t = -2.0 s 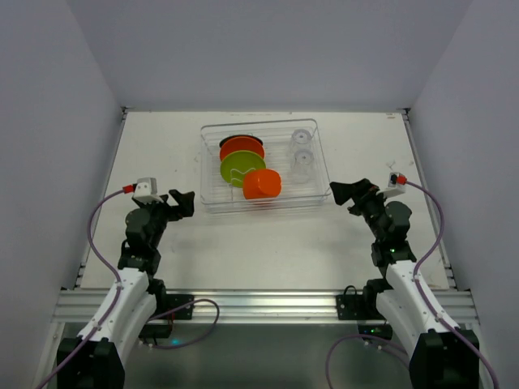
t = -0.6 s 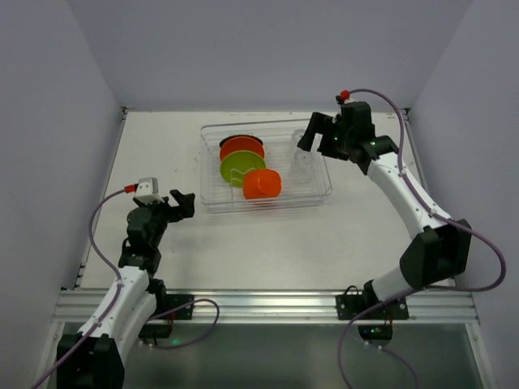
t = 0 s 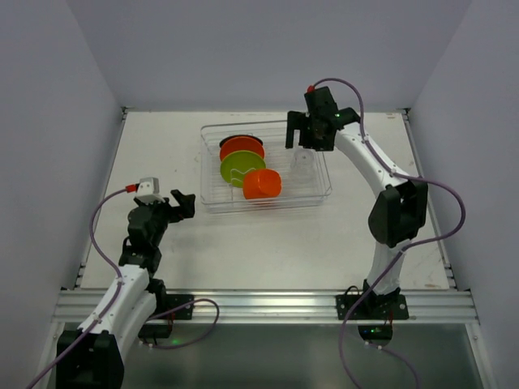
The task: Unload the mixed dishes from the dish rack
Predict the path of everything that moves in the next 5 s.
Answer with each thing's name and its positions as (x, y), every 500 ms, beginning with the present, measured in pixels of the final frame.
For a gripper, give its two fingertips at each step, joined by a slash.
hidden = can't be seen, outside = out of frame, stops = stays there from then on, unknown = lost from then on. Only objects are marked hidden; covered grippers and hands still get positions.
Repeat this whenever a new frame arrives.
clear drinking glass: (302, 165) (302, 165) (302, 165) (302, 165) (302, 165) (302, 165) (302, 163) (302, 161) (302, 159) (297, 158) (292, 159)
robot's left gripper: (168, 197)/(192, 194) (168, 198)/(192, 194) (168, 197)/(192, 194) (168, 198)/(192, 194) (168, 198)/(193, 195) (168, 198)/(193, 195) (168, 198)/(193, 195) (168, 198)/(192, 194) (167, 196)/(191, 193) (168, 191)/(193, 189) (183, 172)/(204, 176)
robot's right gripper: (288, 147)/(315, 149) (290, 158)/(317, 157) (290, 162)/(317, 160) (289, 158)/(315, 155) (290, 158)/(313, 157) (292, 159)/(312, 158) (293, 159)/(312, 158) (293, 159)/(312, 159) (292, 152)/(311, 152) (292, 138)/(313, 139) (296, 149)/(315, 147)

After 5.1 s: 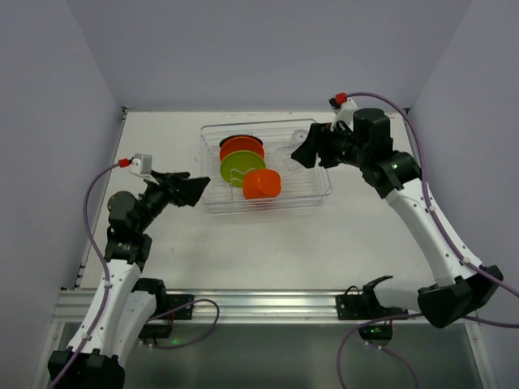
clear drinking glass: (290, 159) (273, 181) (262, 180) (252, 184) (246, 187) (243, 185) (241, 183) (198, 161) (164, 157) (153, 163) (159, 161)
robot's left gripper: (189, 172)/(208, 177) (211, 177)/(219, 190) (233, 187)/(237, 199) (235, 185)/(238, 196) (237, 189)/(237, 191) (236, 190)/(237, 191) (236, 193)/(236, 193) (199, 157)/(200, 157) (153, 144)/(154, 144) (162, 161)/(163, 161) (167, 152)/(168, 152)
robot's right gripper: (294, 154)/(312, 151) (280, 178)/(289, 172) (273, 177)/(278, 169) (261, 184)/(265, 176) (255, 186)/(258, 178) (255, 187)/(257, 178) (254, 186)/(260, 174) (269, 174)/(278, 164) (270, 171)/(280, 162) stops

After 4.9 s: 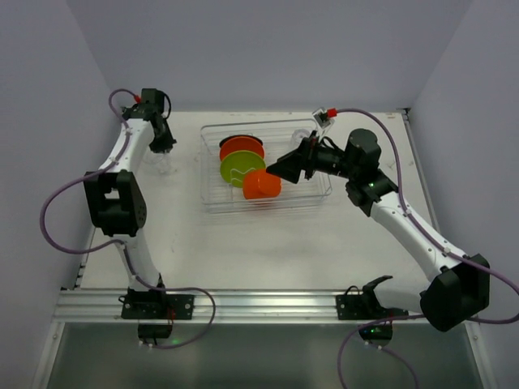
robot's left gripper: (166, 151)/(167, 151) (167, 155)/(168, 155) (169, 161)/(170, 160) (167, 162)/(173, 160) (153, 161)/(178, 156) (146, 146)/(173, 138) (157, 143)/(184, 135) (162, 153)/(188, 150) (167, 155)/(193, 156) (171, 159)/(196, 160) (172, 159)/(197, 162)
robot's right gripper: (268, 168)/(277, 160) (268, 169)/(278, 161) (269, 171)/(278, 161) (269, 171)/(279, 162) (269, 171)/(279, 162) (270, 165)/(282, 157) (272, 141)/(292, 138) (275, 127)/(302, 129) (287, 138)/(314, 134) (290, 139)/(316, 132) (290, 136)/(314, 129)

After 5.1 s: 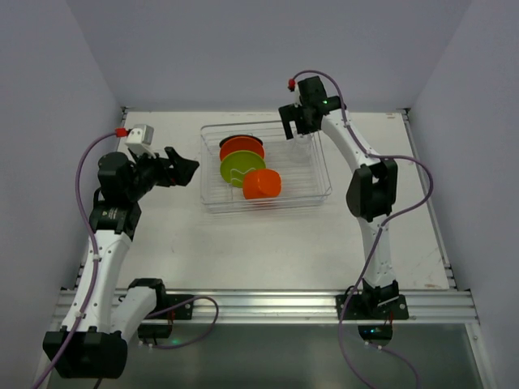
robot's right gripper: (289, 137)/(314, 129) (289, 139)/(313, 132) (289, 139)/(311, 133) (289, 139)/(310, 134) (291, 144)/(310, 139) (291, 144)/(311, 139) (291, 144)/(311, 138) (291, 144)/(310, 139) (290, 144)/(311, 139) (291, 143)/(309, 139) (289, 134)/(307, 129)

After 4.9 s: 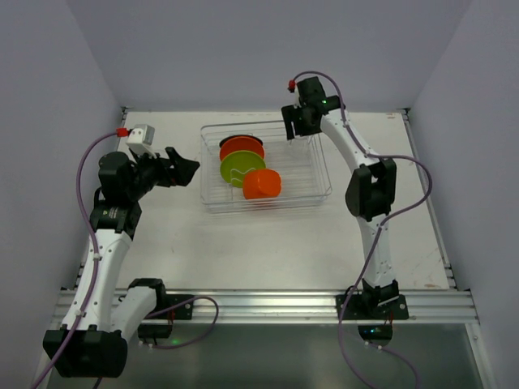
clear drinking glass: (301, 142) (298, 136) (283, 151) (268, 163) (248, 166) (237, 168) (233, 166) stops
robot's left gripper: (173, 160)/(197, 162) (178, 161)/(201, 164) (191, 158)/(209, 166) (206, 162)/(213, 171) (215, 163)/(218, 175) (223, 167)/(224, 175) (224, 170)/(224, 174) (224, 172)/(224, 173) stops
robot's right gripper: (289, 138)/(307, 134) (291, 129)/(310, 126) (281, 149)/(296, 145) (276, 161)/(283, 153) (257, 166)/(260, 157) (246, 168)/(248, 159) (243, 166)/(244, 157) (242, 167)/(243, 157) (241, 167)/(243, 156) (241, 167)/(243, 156) (238, 171)/(239, 156)

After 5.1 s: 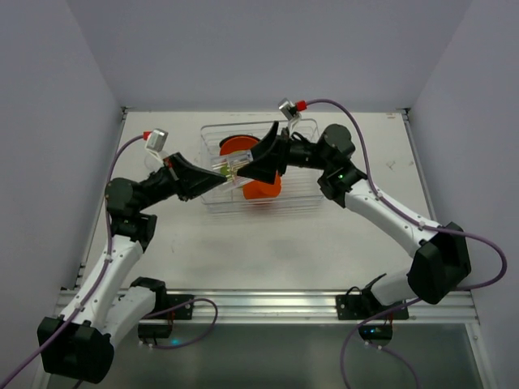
clear drinking glass: (233, 170) (219, 162) (186, 148) (136, 142) (112, 155) (118, 167) (125, 170) (131, 171) stops
robot's left gripper: (225, 175)/(225, 175) (212, 168)/(212, 168) (185, 147)/(185, 147) (136, 144)/(137, 143) (118, 151)/(119, 151) (125, 165)/(126, 165) (135, 164)/(136, 163) (139, 165)/(139, 165) (136, 164)/(140, 162) (126, 165)/(146, 156) (111, 145)/(138, 132)
robot's right gripper: (238, 171)/(240, 156) (253, 167)/(260, 154) (271, 173)/(281, 163) (273, 178)/(283, 169) (271, 182)/(280, 174) (271, 183)/(280, 175) (271, 183)/(280, 175) (270, 183)/(280, 176) stops

